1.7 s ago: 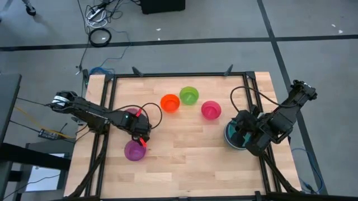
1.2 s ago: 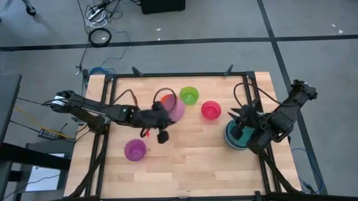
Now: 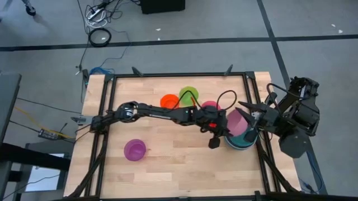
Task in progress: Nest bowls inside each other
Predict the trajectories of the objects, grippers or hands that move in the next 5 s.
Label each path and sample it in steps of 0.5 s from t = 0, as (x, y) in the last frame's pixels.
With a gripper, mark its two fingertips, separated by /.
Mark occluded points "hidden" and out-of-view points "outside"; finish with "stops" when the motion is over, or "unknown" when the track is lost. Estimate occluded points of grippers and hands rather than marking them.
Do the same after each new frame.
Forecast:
light pink bowl: (235, 122) (242, 128) (245, 131) stops
green bowl: (189, 95) (189, 95) (189, 95) (189, 95) (189, 95) (189, 95) (189, 95) (189, 95) (190, 97) (191, 99) (212, 108)
robot's left gripper: (233, 135)/(233, 136) (234, 135)/(234, 137) (230, 134)/(229, 137) (189, 99)/(189, 102) (163, 93)/(164, 96) (154, 97)/(155, 100) (152, 96)/(153, 99) (152, 96)/(153, 99) (152, 97)/(153, 100) (153, 100)/(154, 103) (155, 101)/(156, 104)
robot's right gripper: (236, 107)/(239, 103) (236, 108)/(238, 104) (236, 108)/(238, 104) (230, 101)/(232, 98) (202, 100)/(204, 98) (197, 93)/(199, 91) (195, 93)/(197, 91) (196, 93)/(198, 91) (197, 96)/(199, 94) (196, 95)/(196, 95) (214, 97)/(214, 97)

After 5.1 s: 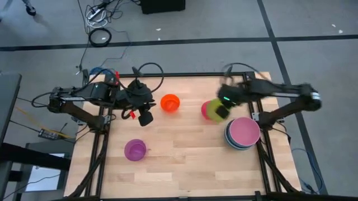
green bowl: (218, 110) (242, 130) stops
robot's left gripper: (155, 101)/(156, 104) (161, 108)/(161, 111) (165, 113)/(165, 116) (168, 112)/(168, 115) (168, 111)/(169, 114) (169, 112)/(169, 114) (165, 110)/(165, 112) (167, 110)/(167, 113) (169, 108)/(169, 109) stops
robot's right gripper: (222, 102)/(222, 102) (245, 122)/(245, 122) (248, 125)/(248, 125) (248, 129)/(251, 126) (243, 124)/(247, 120) (229, 115)/(231, 111) stops

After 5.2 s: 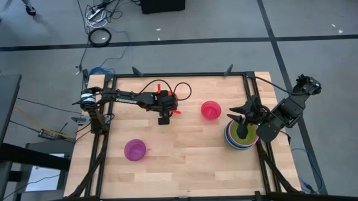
orange bowl: (168, 100) (186, 103) (204, 106) (222, 114) (238, 125) (239, 124) (239, 124) (241, 130) stops
robot's left gripper: (169, 106)/(169, 111) (168, 110)/(168, 111) (202, 118)/(202, 118) (221, 126)/(221, 126) (236, 137)/(236, 137) (238, 136)/(238, 137) (237, 135)/(237, 135) (238, 134)/(238, 136) (214, 119)/(213, 121) (199, 116)/(198, 118) (206, 111)/(203, 115)
robot's right gripper: (228, 115)/(230, 110) (226, 116)/(228, 112) (227, 112)/(229, 107) (240, 120)/(243, 113) (240, 120)/(243, 114) (240, 120)/(243, 114) (240, 119)/(242, 112) (239, 119)/(242, 113) (241, 121)/(243, 115) (238, 118)/(240, 112) (237, 117)/(240, 111)

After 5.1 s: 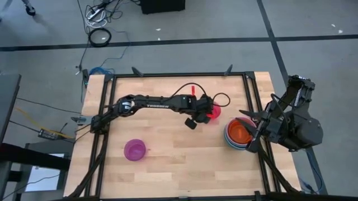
hot pink bowl: (211, 110) (211, 110) (210, 109) (215, 109) (227, 116) (237, 128) (238, 127) stops
robot's left gripper: (206, 111)/(204, 115) (208, 116)/(206, 120) (207, 117)/(205, 120) (211, 117)/(211, 117) (220, 131)/(220, 131) (231, 136)/(231, 137) (234, 135)/(234, 135) (235, 138)/(235, 138) (236, 137)/(235, 138) stops

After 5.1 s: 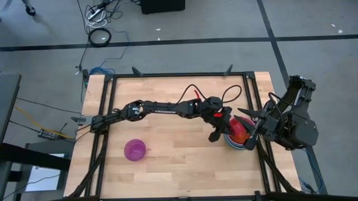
robot's left gripper: (235, 134)/(235, 136) (237, 133)/(235, 136) (235, 131)/(234, 135) (197, 104)/(196, 108) (140, 76)/(140, 82) (137, 78)/(138, 83) (136, 91)/(137, 95) (139, 99)/(140, 104) stops
robot's right gripper: (235, 115)/(238, 110) (235, 115)/(238, 110) (235, 116)/(238, 110) (233, 112)/(236, 106) (179, 130)/(179, 126) (161, 136)/(161, 134) (149, 140)/(149, 137) (145, 144)/(145, 140) (144, 145)/(144, 141) (143, 146)/(144, 139) (142, 148)/(143, 140)

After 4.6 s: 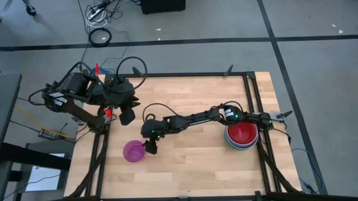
purple bowl: (134, 151) (134, 151) (135, 151) (137, 151) (143, 148) (164, 135) (209, 108) (227, 121) (235, 127) (238, 129) (240, 131)
robot's left gripper: (138, 100)/(140, 104) (139, 100)/(140, 104) (140, 100)/(141, 104) (140, 101)/(141, 105) (140, 101)/(141, 105) (140, 103)/(141, 106) (142, 104)/(143, 108) (146, 103)/(147, 107) stops
robot's right gripper: (143, 145)/(144, 138) (143, 147)/(144, 140) (143, 148)/(145, 141) (142, 148)/(144, 141) (143, 141)/(143, 139) (152, 117)/(152, 117) (211, 96)/(211, 96) (235, 113)/(235, 113) (236, 118)/(236, 118) (244, 119)/(244, 119) (245, 124)/(245, 124)

